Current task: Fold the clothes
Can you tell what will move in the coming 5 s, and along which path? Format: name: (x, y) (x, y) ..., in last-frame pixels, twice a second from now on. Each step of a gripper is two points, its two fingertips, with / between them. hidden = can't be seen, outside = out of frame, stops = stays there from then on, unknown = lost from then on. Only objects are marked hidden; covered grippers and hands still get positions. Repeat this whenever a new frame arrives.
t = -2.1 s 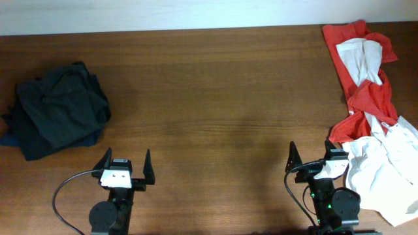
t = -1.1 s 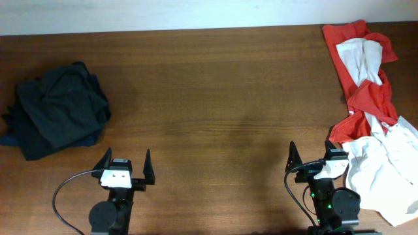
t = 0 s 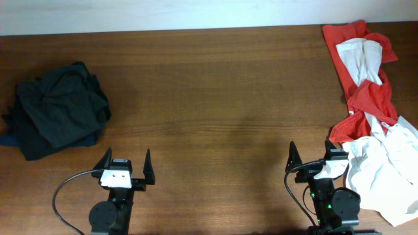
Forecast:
white printed T-shirt: (382, 153) (382, 153) (382, 153) (382, 153) (382, 153) (382, 153) (382, 140) (382, 114) (364, 110) (329, 125) (324, 127)
red garment: (364, 88) (364, 88) (364, 88) (364, 88) (364, 88) (364, 88) (363, 94) (361, 106) (360, 111) stops
robot's left gripper: (110, 149)/(146, 150) (111, 149)/(147, 150) (114, 148)/(149, 151) (114, 136)/(150, 140) (114, 134)/(150, 138) (114, 134)/(150, 138) (114, 134)/(150, 137) (114, 133)/(150, 137) (114, 133)/(150, 137) (115, 132)/(151, 136) (164, 143)/(192, 147)
robot's right gripper: (293, 142)/(326, 141) (291, 143)/(324, 140) (298, 147)/(333, 146) (302, 137)/(338, 140) (337, 134)/(366, 149) (358, 161)/(368, 170) (383, 141)/(383, 141) outside (296, 79)/(301, 77) (288, 91)/(308, 90) (335, 98)/(371, 111)

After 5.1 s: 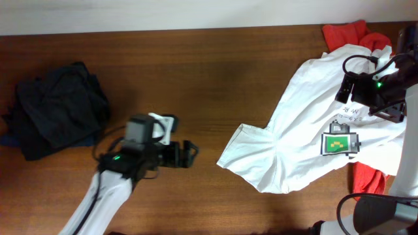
white printed T-shirt: (324, 127) (325, 127) (326, 127) (312, 120) (259, 103) (247, 102) (245, 102) (240, 102) (231, 101) (227, 98) (223, 102)
red garment: (360, 110) (360, 110) (360, 110) (351, 109) (311, 107) (294, 106) (294, 106) (293, 107) (291, 108) (289, 110) (302, 123)
robot's left gripper: (171, 147)/(198, 150) (213, 160)/(238, 161) (246, 166)/(246, 166) (215, 123)/(215, 123) (132, 65)/(132, 65) (128, 98)/(153, 87) (189, 135)/(214, 130) (225, 142)/(225, 142) (168, 116)/(168, 116) (167, 120)/(167, 120) (160, 129)/(160, 129)
robot's right gripper: (336, 98)/(371, 111) (336, 98)/(371, 111) (335, 98)/(371, 111) (335, 98)/(371, 111) (335, 97)/(371, 111) (335, 97)/(371, 111) (335, 98)/(371, 111) (336, 97)/(371, 110) (307, 113)/(334, 123) (281, 132)/(298, 138) (351, 134)/(352, 134)

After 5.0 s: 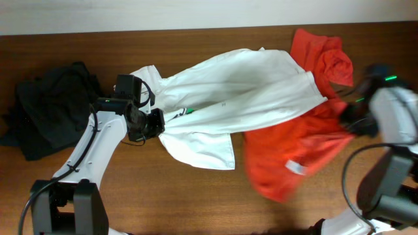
white printed T-shirt: (223, 102) (225, 104) (225, 104) (225, 104) (225, 104) (224, 104) (223, 103) (222, 102) (222, 102) (220, 104) (216, 108)
red garment: (302, 123) (368, 117) (370, 121) (371, 127) (377, 130) (385, 134) stops
robot's left gripper: (160, 129)/(160, 129) (159, 130)/(159, 130) (159, 129)/(159, 129) (159, 128)/(159, 128) (159, 129)/(159, 129) (158, 128)/(159, 128) (153, 102)/(156, 102) (138, 130)/(167, 123) (154, 138)/(172, 134) (175, 140)/(175, 140) (153, 142)/(153, 142)
robot's right gripper: (351, 134)/(352, 134) (411, 113)/outside (346, 90)/(347, 90) (320, 88)/(339, 95) (337, 96)/(337, 97) (382, 79)/(399, 92) (328, 91)/(347, 101) (312, 96)/(333, 103) (313, 96)/(333, 103) (313, 96)/(333, 103) (306, 117)/(327, 125)

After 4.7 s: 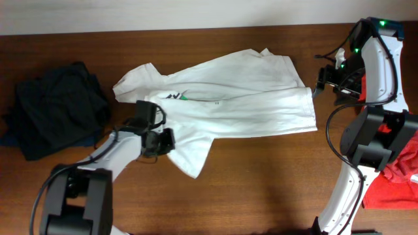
white printed T-shirt: (219, 105) (213, 110) (213, 112) (213, 112) (214, 103) (215, 93) (222, 87) (232, 85) (229, 78) (223, 70) (223, 81)
robot's left gripper: (170, 144)/(170, 144) (151, 155)/(151, 155) (150, 159)/(150, 159) (150, 159)/(150, 159) (150, 159)/(150, 159) (149, 106)/(149, 106) (98, 54)/(98, 54) (75, 37)/(75, 37) outside (108, 5)/(108, 5) (143, 126)/(143, 126)
robot's right gripper: (312, 96)/(333, 104) (305, 125)/(325, 134) (298, 136)/(311, 144) (299, 131)/(307, 136) (304, 130)/(304, 131) (343, 87)/(343, 87) (387, 57)/(387, 57) outside outside (372, 8)/(372, 8) (347, 112)/(347, 112)

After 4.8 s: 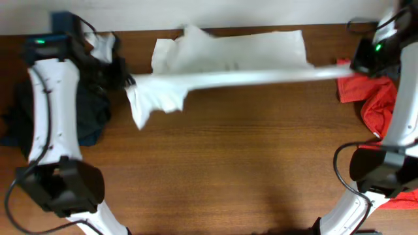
white printed T-shirt: (219, 65) (230, 104) (234, 106) (235, 100) (234, 99) (232, 100) (231, 100) (231, 100) (231, 100) (231, 100) (228, 103)
robot's left gripper: (136, 86)/(136, 86) (146, 161)/(146, 161) (143, 144)/(143, 144) (150, 112)/(150, 112) (147, 103)/(157, 101) (150, 117)/(163, 113) (165, 128)/(180, 129) (175, 114)/(175, 114) (145, 91)/(171, 83) (131, 134)/(155, 129) (140, 144)/(140, 144)
robot's right gripper: (355, 73)/(355, 73) (350, 148)/(350, 148) (350, 149)/(350, 149) (342, 111)/(342, 111) (340, 93)/(348, 97) (324, 126)/(333, 131) (319, 138)/(326, 142) stops

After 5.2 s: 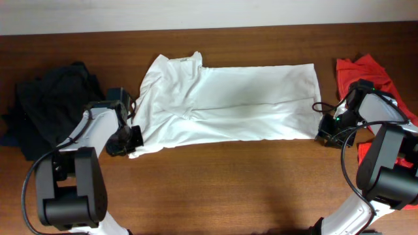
white printed T-shirt: (225, 104) (218, 108) (218, 108) (222, 117) (223, 124) stops
robot's left gripper: (129, 151)/(129, 151) (121, 158)/(121, 158) (121, 156)/(122, 156) (118, 162)/(118, 162) (115, 162)/(118, 161) (115, 160)/(121, 159) stops
robot's right gripper: (316, 140)/(323, 145) (313, 140)/(325, 147) (308, 129)/(320, 134) (333, 154)/(333, 154) (324, 137)/(334, 142) (312, 132)/(322, 137) (311, 136)/(319, 140) (308, 141)/(318, 145) (313, 138)/(315, 139) (316, 141)/(317, 141) (321, 119)/(326, 122)

